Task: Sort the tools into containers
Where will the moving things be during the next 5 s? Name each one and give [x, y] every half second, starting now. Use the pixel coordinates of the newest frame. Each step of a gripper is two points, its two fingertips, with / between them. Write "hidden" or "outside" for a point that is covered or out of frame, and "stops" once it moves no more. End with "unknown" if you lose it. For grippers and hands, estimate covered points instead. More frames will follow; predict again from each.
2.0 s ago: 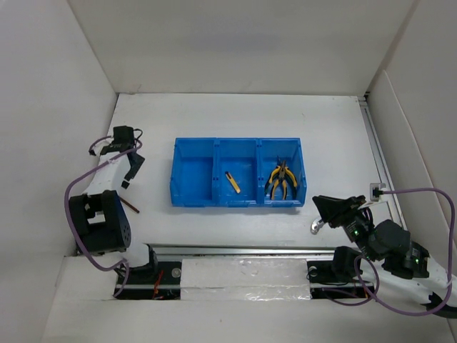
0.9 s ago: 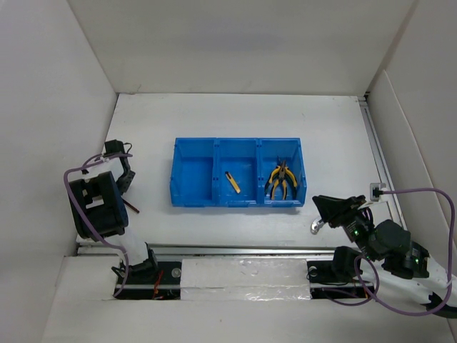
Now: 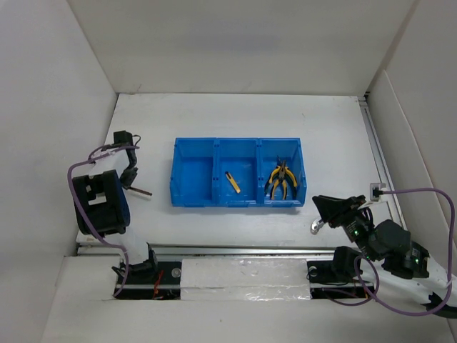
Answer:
dark red hex key: [134, 187] [137, 164] [190, 139] [196, 161] [195, 170] [193, 177] stops
robot's left gripper: [127, 187]/[127, 186] [128, 162]/[129, 160] [184, 129]/[186, 128] [193, 154]/[195, 154] [192, 163]/[194, 163] [190, 170]/[192, 170] [187, 174]/[192, 173] [187, 152]/[207, 149] [231, 128]/[260, 132] [226, 175]/[253, 182] [218, 173]/[246, 179]
robot's right gripper: [314, 195]/[318, 195] [314, 196]/[318, 195] [314, 196]/[318, 195] [313, 196]/[317, 195] [313, 196]/[317, 195] [313, 196]/[317, 195] [313, 196]/[317, 195] [315, 194]/[319, 194] [327, 185]/[332, 188] [319, 185]/[326, 190] [329, 160]/[336, 167]

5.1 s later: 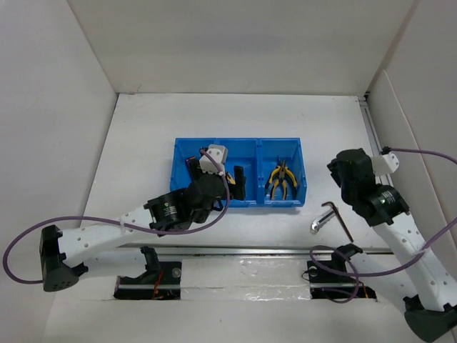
robot's left gripper: [216, 172]/[244, 178] [209, 171]/[238, 174] [206, 173]/[235, 176] stops
robot's right gripper: [336, 160]/[341, 168] [348, 183]/[348, 192] [339, 183]/[339, 192] [333, 187]/[333, 196] [331, 188]/[332, 197] [329, 192]/[330, 201] [328, 194]/[329, 203] [331, 192]/[332, 201] [333, 197]/[334, 206] [328, 198]/[330, 205] [327, 193]/[327, 193]

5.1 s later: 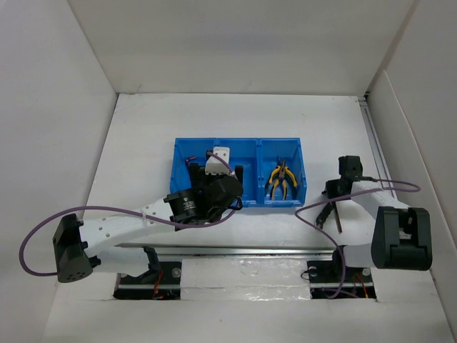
dark red hex key: [334, 211] [351, 201] hidden hidden [222, 158] [195, 172] [189, 175] [189, 178] [190, 181] stops
robot's left gripper: [205, 175]/[234, 177] [202, 172]/[232, 172] [188, 163]/[215, 157] [164, 146]/[186, 132] [152, 138]/[172, 124] [144, 149]/[162, 132] [138, 153]/[154, 135] [138, 153]/[154, 134] [144, 150]/[160, 133] [185, 153]/[207, 143] [198, 165]/[224, 162]
robot's right gripper: [327, 193]/[327, 193] [340, 181]/[340, 181] [334, 163]/[334, 163] [278, 138]/[278, 138] [210, 175]/[210, 175] [184, 195]/[184, 195] [186, 190]/[186, 190] [185, 189]/[186, 185] [198, 178]/[201, 173] [305, 124]/[311, 127] [333, 160]/[343, 175]

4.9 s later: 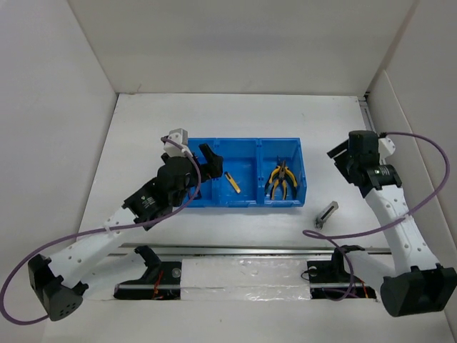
silver utility knife: [326, 215] [326, 215] [326, 215] [326, 215] [320, 212] [290, 189] [261, 166] [239, 165] [234, 177] stops
robot's left gripper: [195, 162]/[221, 157] [193, 165]/[220, 163] [197, 167]/[225, 166] [196, 167]/[223, 165] [191, 165]/[218, 162] [188, 164]/[216, 160] [176, 166]/[203, 158] [173, 167]/[199, 158] [174, 167]/[200, 158] [178, 168]/[205, 161] [191, 167]/[217, 168]
robot's right gripper: [332, 153]/[343, 168] [330, 175]/[339, 191] [319, 198]/[329, 212] [320, 204]/[329, 218] [318, 211]/[320, 214] [335, 187]/[338, 193] [265, 150]/[271, 151] [232, 170]/[238, 169] [227, 169]/[244, 169] [260, 155]/[281, 156] [327, 174]/[342, 173]

